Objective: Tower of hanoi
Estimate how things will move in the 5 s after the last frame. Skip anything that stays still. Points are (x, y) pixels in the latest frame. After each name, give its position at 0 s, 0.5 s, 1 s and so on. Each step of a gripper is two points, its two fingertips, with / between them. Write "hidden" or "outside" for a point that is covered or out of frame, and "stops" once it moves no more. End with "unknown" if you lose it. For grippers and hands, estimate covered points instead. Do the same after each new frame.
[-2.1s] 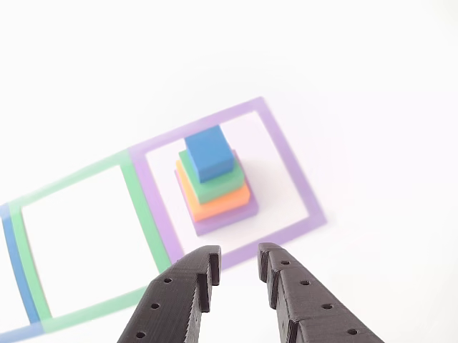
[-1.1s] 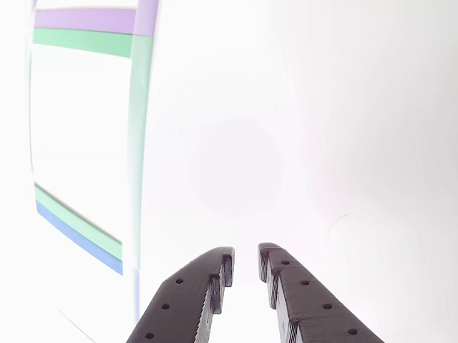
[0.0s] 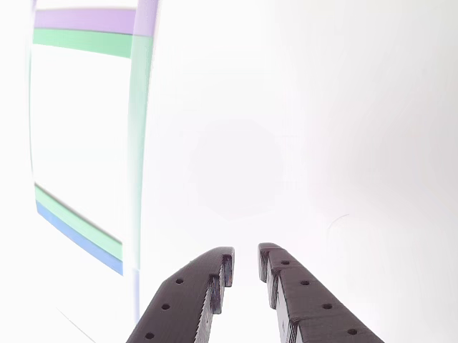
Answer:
small blue cube: hidden hidden hidden hidden hidden hidden hidden hidden (389, 82) (355, 155) (315, 140)
green block: hidden hidden hidden hidden hidden hidden hidden hidden (386, 116) (346, 186) (308, 175)

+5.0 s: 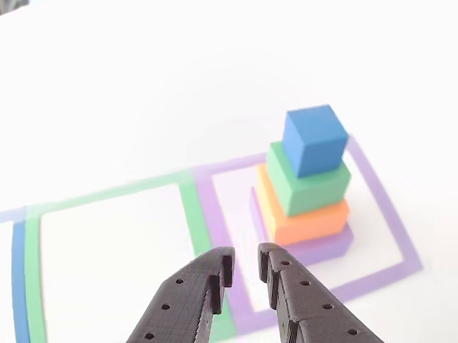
small blue cube: (315, 140) (226, 90) (170, 108) (163, 166) (145, 195) (127, 225) (143, 240) (168, 252) (192, 264) (211, 269) (222, 269)
green block: (308, 175) (227, 116) (176, 130) (170, 188) (154, 221) (139, 254) (154, 272) (176, 286) (198, 301) (218, 306) (234, 310)
black two-finger gripper: (230, 250)/(263, 247) (180, 247)/(263, 247) (157, 247)/(263, 247) (136, 249)/(263, 247) (95, 253)/(263, 247) (53, 258)/(263, 247) (43, 260)/(263, 247) (41, 260)/(263, 247) (39, 260)/(263, 247) (80, 253)/(263, 247) (117, 249)/(264, 247)

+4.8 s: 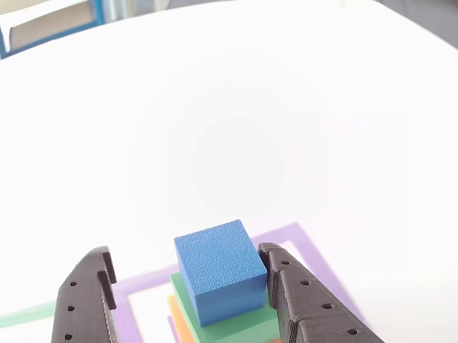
small blue cube: (222, 272) (223, 265) (224, 257) stops
green block: (230, 309) (239, 311) (248, 313) (276, 314) (282, 193) (353, 150) (455, 195) (457, 214) (457, 168) hidden hidden
black two-finger gripper: (104, 249)/(263, 247) (136, 248)/(265, 247) (168, 248)/(266, 247) (180, 247)/(266, 247) stops

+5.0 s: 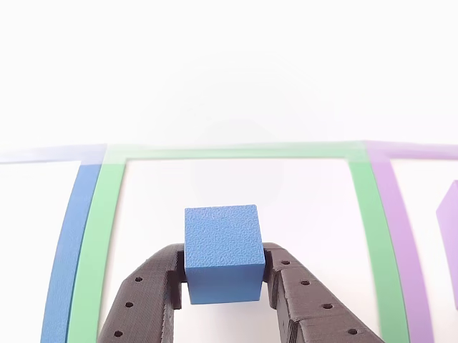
small blue cube: (224, 254) (211, 267) (206, 292) (187, 248) (152, 198) (102, 197) (50, 266) hidden hidden hidden hidden
green block: hidden hidden hidden hidden (317, 135) (229, 113) (193, 158) (144, 204) (137, 222) (163, 228) (173, 247)
black two-finger gripper: (180, 247)/(266, 247) (154, 247)/(263, 247) (135, 247)/(263, 247) (184, 248)/(263, 247) (222, 249)/(263, 247) (189, 248)/(263, 247) (103, 252)/(263, 247) (41, 261)/(263, 247) (23, 265)/(263, 247) stops

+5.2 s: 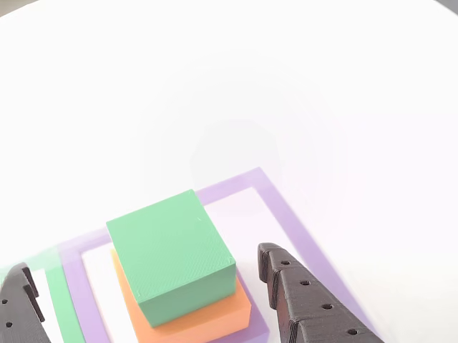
small blue cube: hidden hidden hidden hidden hidden (80, 342) (245, 182) (280, 187) (352, 254) (409, 311) (451, 334)
green block: (172, 257) (205, 261) (207, 258) stops
black two-finger gripper: (23, 265)/(263, 247) (56, 257)/(263, 247) (104, 252)/(264, 247) (153, 247)/(265, 247) stops

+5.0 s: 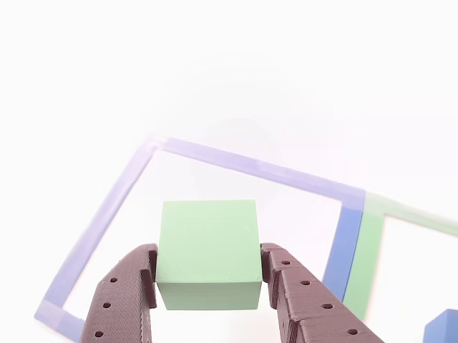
small blue cube: (451, 334) (457, 322) (457, 324) (416, 321) (318, 245) (239, 178) (187, 147) (169, 212) (175, 257) stops
green block: (208, 255) (208, 255) (203, 261) (177, 275) (131, 227) (92, 184) (59, 174) (19, 239) (1, 278) (0, 282) hidden
black two-finger gripper: (153, 247)/(265, 247) (153, 247)/(265, 247) (110, 249)/(263, 247) (133, 249)/(263, 247) (199, 249)/(263, 247) (207, 249)/(263, 247) (178, 248)/(263, 247) (77, 253)/(263, 247) (41, 261)/(263, 247) stops

